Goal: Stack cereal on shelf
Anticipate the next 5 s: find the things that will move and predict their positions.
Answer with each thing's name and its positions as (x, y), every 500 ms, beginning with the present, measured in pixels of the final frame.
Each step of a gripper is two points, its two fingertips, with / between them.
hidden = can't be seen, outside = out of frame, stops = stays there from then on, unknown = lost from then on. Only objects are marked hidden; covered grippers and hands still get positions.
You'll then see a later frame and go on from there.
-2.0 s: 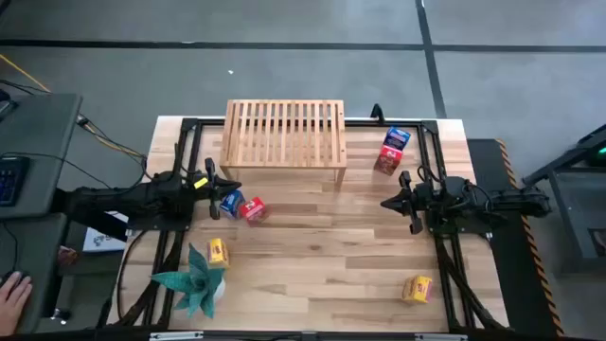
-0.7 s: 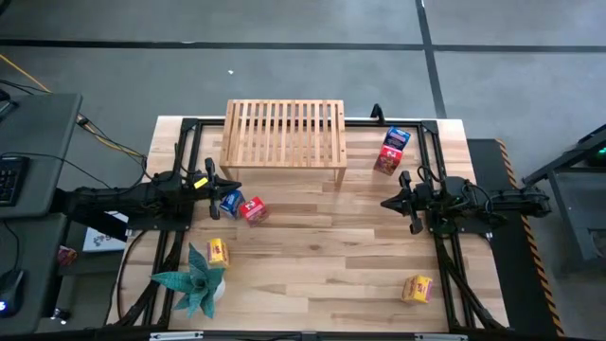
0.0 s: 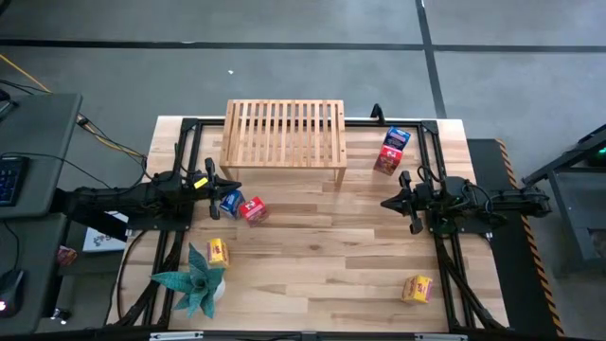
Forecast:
red cereal box: (254, 211) (254, 211) (254, 211) (254, 211) (254, 211) (254, 211) (254, 211) (254, 211) (256, 211) (258, 212) (276, 196)
robot's left gripper: (241, 185)/(241, 185) (241, 185)/(241, 185) (241, 184)/(241, 184) (247, 171)/(249, 180) (259, 186)/(267, 201) (257, 197)/(265, 212) (252, 194)/(260, 209) (251, 199)/(259, 213) (251, 204)/(258, 217) (253, 207)/(258, 215) (279, 182)/(283, 193)

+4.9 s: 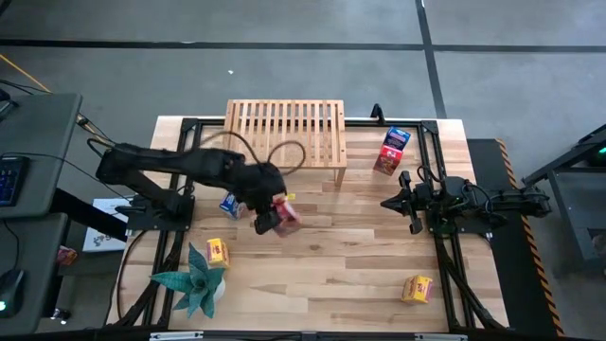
red cereal box: (283, 216) (247, 117) (247, 114) (247, 111) (252, 112) (257, 115) (259, 135) (238, 151) stops
robot's left gripper: (279, 204)/(282, 214) (234, 111)/(243, 119) (239, 92)/(241, 103) (239, 104)/(238, 115) (241, 103)/(241, 114) (246, 100)/(247, 112) (250, 127)/(251, 139) (230, 141)/(231, 153) stops

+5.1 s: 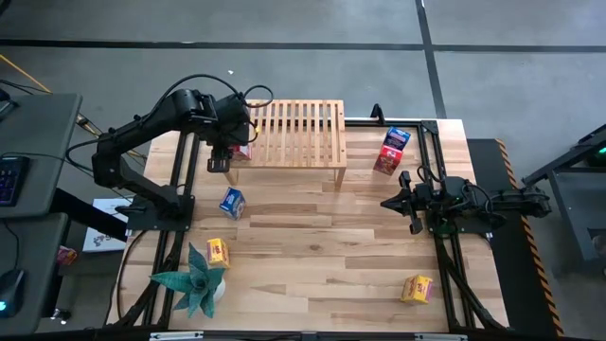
robot's left gripper: (232, 140)/(231, 152) (234, 141)/(233, 153) (238, 133)/(237, 148) (238, 128)/(237, 146) (238, 114)/(238, 134) (236, 88)/(245, 107) (244, 114)/(252, 131) (245, 135)/(245, 156) (252, 143)/(251, 163) stops
robot's right gripper: (381, 205)/(381, 205) (381, 205)/(381, 205) (381, 205)/(381, 205) (381, 205)/(381, 205) (381, 205)/(381, 205) (381, 205)/(381, 205) (381, 205)/(381, 205) (398, 182)/(398, 182) (389, 162)/(393, 158) (388, 165)/(403, 155) (385, 159)/(398, 147)

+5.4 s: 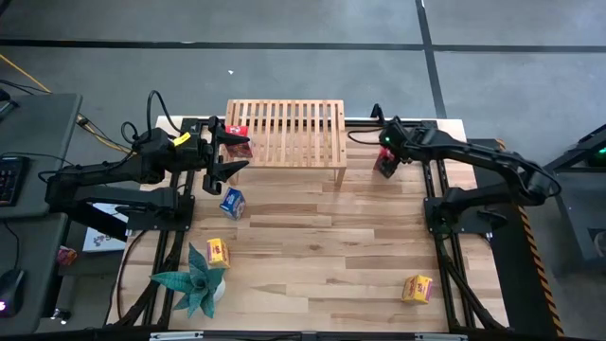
red cereal box: (387, 160) (384, 166) (378, 170) (355, 179) (331, 192) (315, 197) (313, 195) (317, 185) (290, 156) (263, 127) (236, 99)
robot's left gripper: (250, 140)/(249, 161) (251, 141)/(250, 162) (249, 136)/(250, 156) (267, 147)/(268, 167) (304, 175)/(301, 199) (316, 177)/(316, 200) (315, 181)/(315, 198) (307, 176)/(307, 185) (242, 111)/(246, 120) (233, 77)/(238, 83) (230, 97)/(234, 103)
robot's right gripper: (385, 161)/(397, 149) (385, 163)/(393, 155) (382, 169)/(384, 166) (361, 172)/(362, 167) (337, 199)/(337, 194) (325, 198)/(326, 192) (324, 198)/(324, 191) (327, 197)/(328, 179) (342, 197)/(343, 177) (345, 201)/(346, 182) (348, 207)/(348, 187)

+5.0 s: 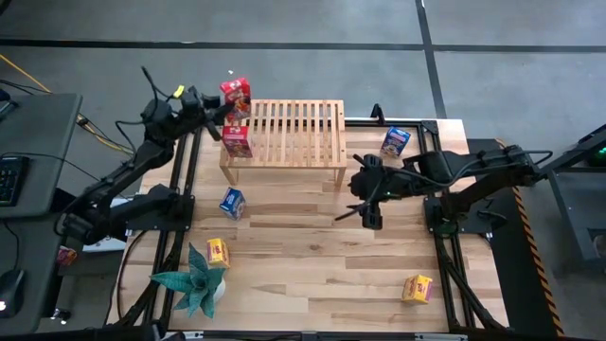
red cereal box: (236, 99) (235, 111) (239, 119) (237, 125) stops
robot's left gripper: (230, 97)/(234, 103) (229, 109)/(231, 116) (236, 121)/(237, 127) (235, 121)/(236, 129) (230, 116)/(232, 129) (223, 104)/(226, 117) (225, 102)/(225, 113) (242, 151)/(242, 151) (256, 179)/(256, 179) (241, 165)/(241, 165) (236, 154)/(236, 154)
robot's right gripper: (348, 207)/(348, 187) (348, 216)/(348, 196) (345, 214)/(345, 194) (343, 213)/(343, 193) (341, 213)/(340, 193) (341, 212)/(340, 191) (340, 195)/(341, 176) (356, 168)/(357, 167) (362, 169)/(362, 168) stops

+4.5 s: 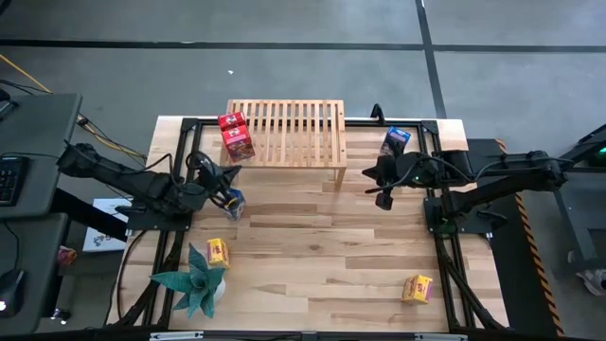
blue cereal box: (395, 142) (395, 142) (395, 142) (395, 142) (395, 142) (395, 142) (395, 142) (395, 142) (395, 142) (392, 149) (384, 175)
robot's left gripper: (241, 165)/(241, 165) (236, 154)/(236, 154) (233, 149)/(233, 149) (237, 150)/(237, 150) (253, 180)/(253, 180) (258, 188)/(258, 188) stops
robot's right gripper: (362, 173)/(362, 173) (362, 173)/(362, 173) (362, 173)/(362, 173) (362, 175)/(362, 175) (372, 153)/(375, 148) (389, 139)/(405, 124) (388, 139)/(401, 124) (387, 143)/(400, 129) (388, 149)/(399, 139) (395, 150)/(399, 145) (374, 184)/(377, 180)

